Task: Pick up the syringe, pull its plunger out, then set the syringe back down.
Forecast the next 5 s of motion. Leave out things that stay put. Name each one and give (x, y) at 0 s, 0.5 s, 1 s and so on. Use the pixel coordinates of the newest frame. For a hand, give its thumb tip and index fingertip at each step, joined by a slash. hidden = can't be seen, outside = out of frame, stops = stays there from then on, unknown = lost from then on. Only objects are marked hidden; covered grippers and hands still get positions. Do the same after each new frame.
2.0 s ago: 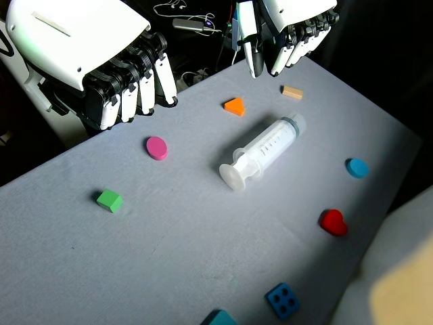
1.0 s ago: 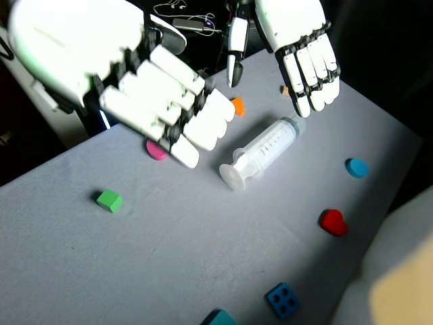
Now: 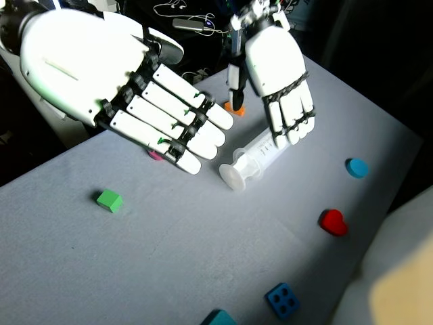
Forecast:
large translucent plastic syringe: (263, 150) (263, 150) (263, 150) (263, 150) (262, 150) (260, 147) (260, 147) (258, 149) (254, 147) (255, 147) (261, 147)
left robot hand: (180, 58)/(231, 125) (179, 58)/(229, 126) (179, 58)/(228, 127) (179, 58)/(228, 127) (180, 57)/(229, 129) (180, 57)/(229, 130) (180, 57)/(228, 129) (180, 57)/(227, 130) (183, 51)/(227, 132) (180, 49)/(225, 131) (176, 63)/(223, 140)
right robot hand: (236, 109)/(281, 148) (236, 123)/(283, 157) (237, 131)/(283, 162) (231, 140)/(277, 169) (229, 146)/(275, 177) (225, 149)/(268, 181) (225, 151)/(267, 184) (223, 155)/(265, 187) (223, 157)/(258, 180) (223, 157)/(256, 180) (225, 154)/(258, 182)

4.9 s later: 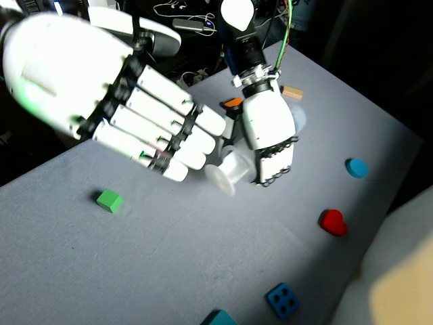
large translucent plastic syringe: (257, 148) (270, 146) (275, 144) (276, 144) (277, 144) (280, 142) (282, 142) (282, 142) (280, 142) (278, 143) (275, 144)
left robot hand: (177, 48)/(223, 130) (189, 102)/(239, 166) (224, 127)/(281, 183) (234, 138)/(283, 190) (244, 150)/(286, 197) (249, 153)/(289, 197) (253, 151)/(297, 189) (253, 151)/(298, 187) (250, 150)/(292, 180) (247, 151)/(280, 176) (244, 152)/(272, 175)
right robot hand: (223, 156)/(256, 181) (232, 151)/(266, 182) (237, 150)/(272, 181) (239, 149)/(274, 181) (241, 148)/(275, 181) (244, 147)/(279, 180) (248, 147)/(284, 179) (248, 147)/(284, 179) (245, 147)/(281, 179) (243, 147)/(278, 179) (242, 147)/(276, 179)

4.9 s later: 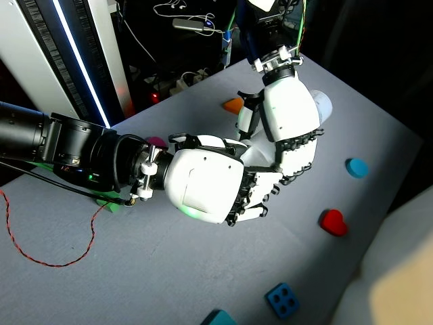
large translucent plastic syringe: (276, 143) (269, 146) (262, 150) (258, 154) (253, 159) (249, 163) (247, 164) (246, 164) (245, 165) (250, 168) (251, 169)
left robot hand: (246, 151)/(274, 175) (237, 158)/(262, 175) (229, 166)/(250, 175) (220, 174)/(241, 184) (211, 183)/(232, 193) (202, 192)/(223, 202) (199, 196)/(220, 205) (197, 198)/(218, 208) (196, 199)/(218, 210) (201, 199)/(250, 243) (200, 170)/(263, 261)
right robot hand: (242, 147)/(277, 179) (239, 148)/(272, 180) (235, 149)/(268, 182) (236, 149)/(269, 182) (237, 149)/(270, 182) (237, 149)/(271, 182) (240, 148)/(273, 181) (242, 148)/(275, 180) stops

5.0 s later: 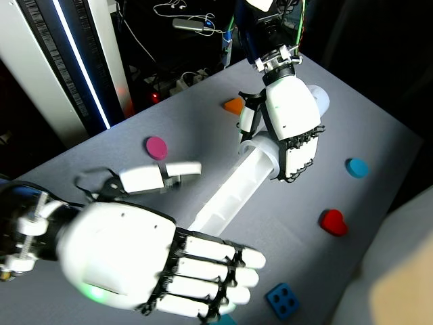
large translucent plastic syringe: (251, 169) (234, 179) (222, 187) (219, 192) (216, 197) (213, 201) (211, 205) (207, 207) (202, 205) (198, 204) (198, 204)
left robot hand: (200, 170)/(263, 261) (193, 150)/(262, 238) (196, 128)/(262, 223) (207, 113)/(261, 219) (209, 109)/(260, 209) (210, 102)/(265, 198) (212, 100)/(267, 194) (212, 101)/(268, 192) (211, 100)/(267, 186) (210, 97)/(268, 177) (185, 122)/(212, 167)
right robot hand: (243, 148)/(277, 178) (225, 160)/(258, 190) (214, 169)/(247, 198) (214, 171)/(250, 199) (214, 172)/(253, 202) (212, 174)/(255, 211) (211, 176)/(253, 221) (213, 176)/(260, 225) (221, 171)/(282, 220) (234, 162)/(303, 213) (250, 156)/(275, 162)

